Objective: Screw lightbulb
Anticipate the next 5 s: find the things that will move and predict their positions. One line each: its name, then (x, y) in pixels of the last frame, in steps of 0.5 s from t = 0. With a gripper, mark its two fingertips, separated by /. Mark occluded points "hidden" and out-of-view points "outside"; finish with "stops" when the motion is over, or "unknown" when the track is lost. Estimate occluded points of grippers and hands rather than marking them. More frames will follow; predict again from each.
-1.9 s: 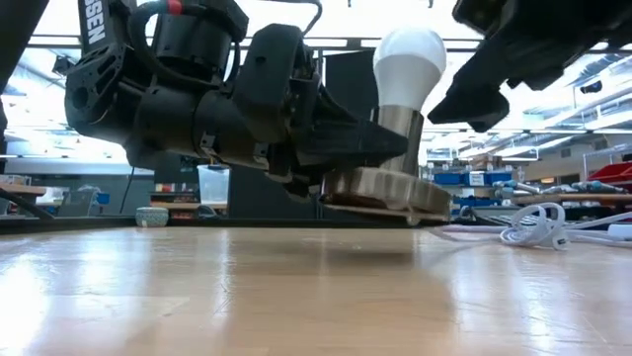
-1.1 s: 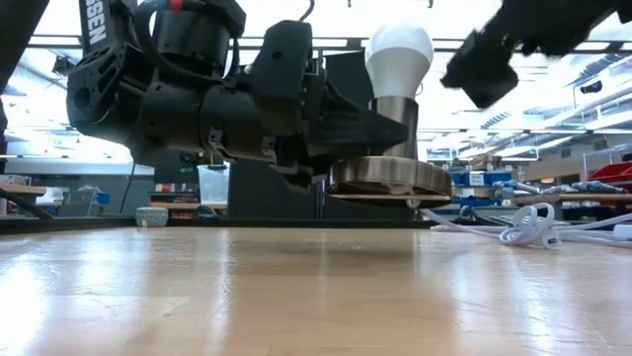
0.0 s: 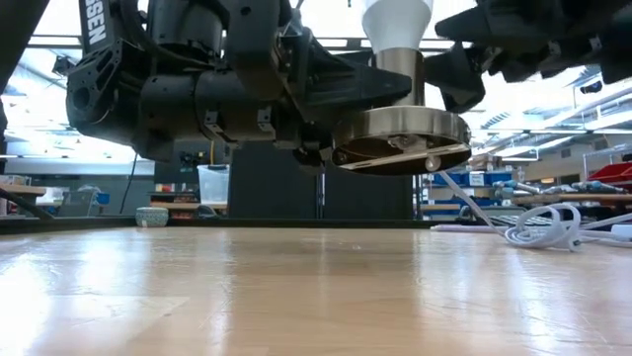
robot's right gripper: (432, 34)/(403, 70) (414, 44)/(379, 83) (446, 12)/(399, 60) (475, 41)/(429, 80) (423, 43)/(388, 77) outside/(429, 55) (474, 47)/(436, 81) (456, 40)/(420, 80) (434, 17)/(386, 70) outside (456, 49)/(420, 84)

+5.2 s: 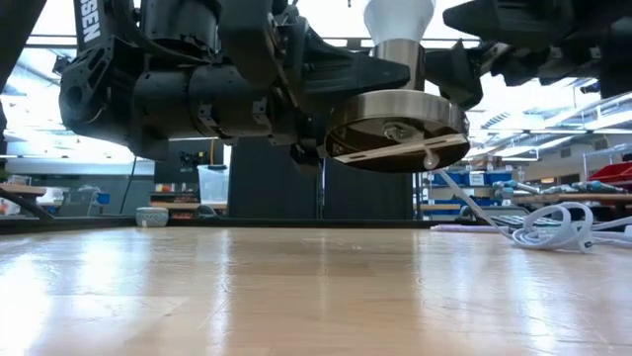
white light bulb: (399, 2) (400, 3) (404, 1) (404, 4) (401, 4) (401, 3) (401, 4) (399, 3) (404, 28) (406, 22) (405, 20)
metal lamp base with socket: (397, 112) (397, 114) (397, 112) (396, 114) (396, 115) (396, 113) (397, 113) (396, 112) (394, 133) stops
robot's left gripper: (403, 111)/(407, 83) (403, 113)/(407, 86) (402, 118)/(407, 93) (399, 120)/(406, 96) (401, 113)/(406, 89) (402, 110)/(407, 85) (402, 114)/(407, 88) (400, 115)/(406, 91) (400, 128)/(407, 106) stops
robot's right gripper: (444, 22)/(406, 63) (408, 27)/(374, 67) (441, 9)/(392, 58) outside/(482, 55) (526, 7)/(473, 58) (477, 34)/(441, 76) (429, 24)/(396, 66) outside/(420, 44) (470, 37)/(431, 78) (431, 26)/(392, 72) (399, 24)/(364, 64)

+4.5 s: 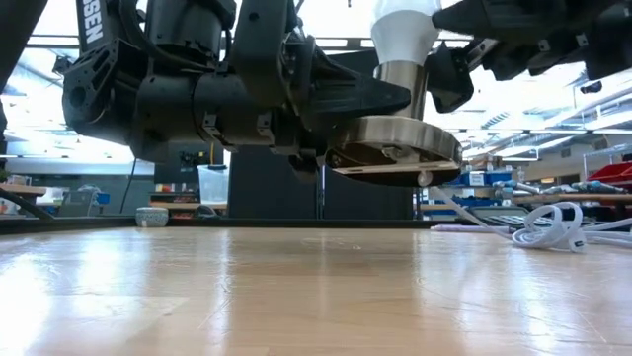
white light bulb: (406, 22) (405, 20) (405, 18) (404, 16) (398, 36) (382, 56) (366, 62) (367, 56) (380, 46) (395, 40) (405, 37)
metal lamp base with socket: (395, 131) (396, 128) (396, 126) (397, 124) (387, 137) (377, 150) (379, 158) (395, 159) (415, 158) (433, 158) (447, 158)
coiled white power cord: (556, 228) (556, 228) (556, 228) (556, 228) (549, 228) (534, 228) (526, 227) (525, 226) (540, 227) (564, 228) (582, 228)
robot's left gripper: (402, 127)/(407, 103) (402, 127)/(407, 104) (402, 125)/(408, 102) (401, 127)/(408, 104) (393, 137)/(404, 119) (377, 155)/(398, 148) (370, 147)/(392, 141) (381, 146)/(404, 139) (424, 145)/(440, 132) (441, 142)/(445, 121) (439, 150)/(444, 130)
robot's right gripper: (431, 26)/(392, 72) (399, 24)/(364, 64) (382, 29)/(360, 58) (381, 30)/(361, 59) (373, 49)/(365, 73) (345, 92)/(357, 106) (345, 86)/(359, 101) (340, 63)/(341, 97) (391, 43)/(355, 85) (388, 9)/(337, 70) (374, 16)/(339, 62)

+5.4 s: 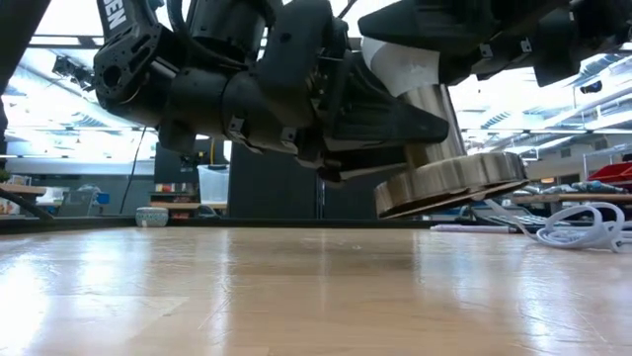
white light bulb: (398, 46) (395, 64) (387, 54) (381, 43) (380, 32) (408, 16) (430, 6) hidden hidden hidden (416, 29)
metal lamp base with socket: (444, 162) (423, 178) (397, 156) (387, 142) (398, 137) (429, 136) (452, 127) (453, 105) (455, 91) (455, 114) (434, 143)
coiled white power cord: (580, 228) (574, 228) (548, 228) (534, 228) (537, 228) (556, 228) (574, 228) (581, 228) (587, 227) (586, 227) (579, 228)
robot's left gripper: (435, 154)/(444, 136) (416, 165)/(433, 153) (383, 151)/(405, 142) (374, 130)/(399, 120) (385, 128)/(411, 117) (421, 131)/(443, 116) (451, 107)/(450, 74) (450, 94)/(443, 57) (450, 95)/(444, 57) (447, 118)/(452, 88) (425, 143)/(442, 124)
robot's right gripper: (362, 30)/(335, 70) (352, 69)/(340, 96) (344, 80)/(351, 98) (342, 69)/(357, 90) (333, 46)/(344, 73) (395, 13)/(358, 71) outside/(361, 44) outside/(358, 11) outside/(362, 10) (392, 3)/(362, 44) (378, 48)/(363, 78)

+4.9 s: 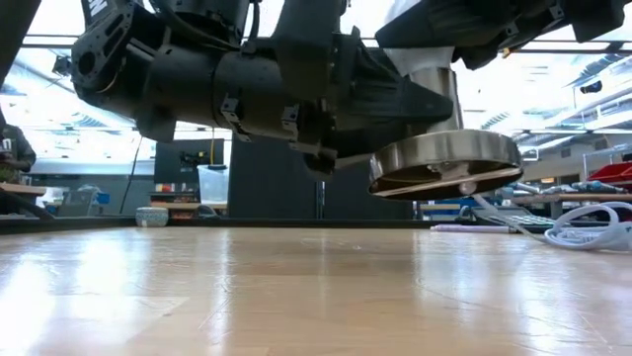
white light bulb: (417, 27) (413, 37) (424, 37) (443, 30) (467, 19) (480, 11) (485, 16) (479, 45) (444, 59) (436, 89) (432, 107)
metal lamp base with socket: (442, 143) (403, 142) (402, 141) (427, 140) (458, 137) (473, 137) (471, 142) (433, 155) (401, 160) (423, 197) (436, 220)
coiled white power cord: (585, 227) (554, 228) (542, 229) (541, 229) (569, 229) (588, 228) (591, 228) (591, 229) (591, 229) (600, 230) (604, 230)
robot's left gripper: (431, 139)/(446, 117) (387, 139)/(410, 129) (378, 126)/(405, 120) (407, 126)/(434, 117) (451, 132)/(472, 113) (468, 133)/(482, 106) (464, 135)/(480, 111) (423, 135)/(447, 127) (389, 124)/(411, 121) (397, 132)/(416, 128) (392, 176)/(414, 174)
robot's right gripper: (381, 42)/(362, 74) (365, 57)/(363, 83) (358, 52)/(361, 82) (431, 52)/(404, 84) (499, 52)/(429, 85) (534, 52)/(428, 89) (508, 60)/(442, 86) (474, 81)/(434, 101) (401, 90)/(404, 112) (389, 90)/(402, 116) (391, 42)/(390, 76)

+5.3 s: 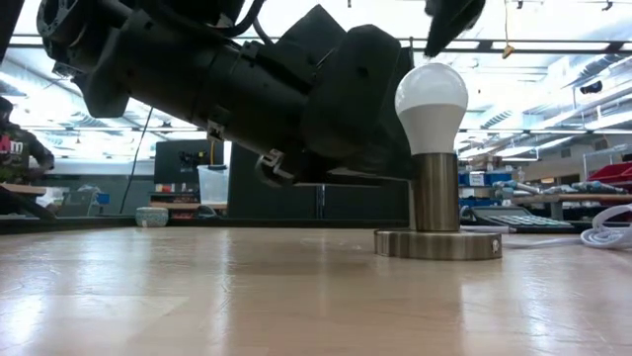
white light bulb: (432, 107) (429, 112) (421, 117) (418, 123) (419, 122) (419, 123) (418, 126) (420, 125) stops
metal lamp base with socket: (436, 220) (432, 220) (424, 219) (420, 218) (421, 215) (421, 214) (420, 216) (425, 217) (427, 217) stops
robot's left gripper: (388, 181)/(418, 174) (403, 201)/(441, 201) (411, 197)/(441, 200) (412, 201)/(434, 202) (418, 188)/(446, 187) (423, 196)/(444, 196) (422, 207)/(442, 208) (427, 208)/(447, 209) stops
robot's right gripper: (443, 24)/(430, 56) (514, 50)/(483, 79) (494, 110)/(470, 129) (462, 119)/(445, 133) (465, 92)/(449, 114) (461, 82)/(450, 102) (481, 141)/(460, 145) (442, 123)/(415, 140) (447, 144)/(407, 155) (454, 153)/(402, 160) (443, 154)/(402, 159)

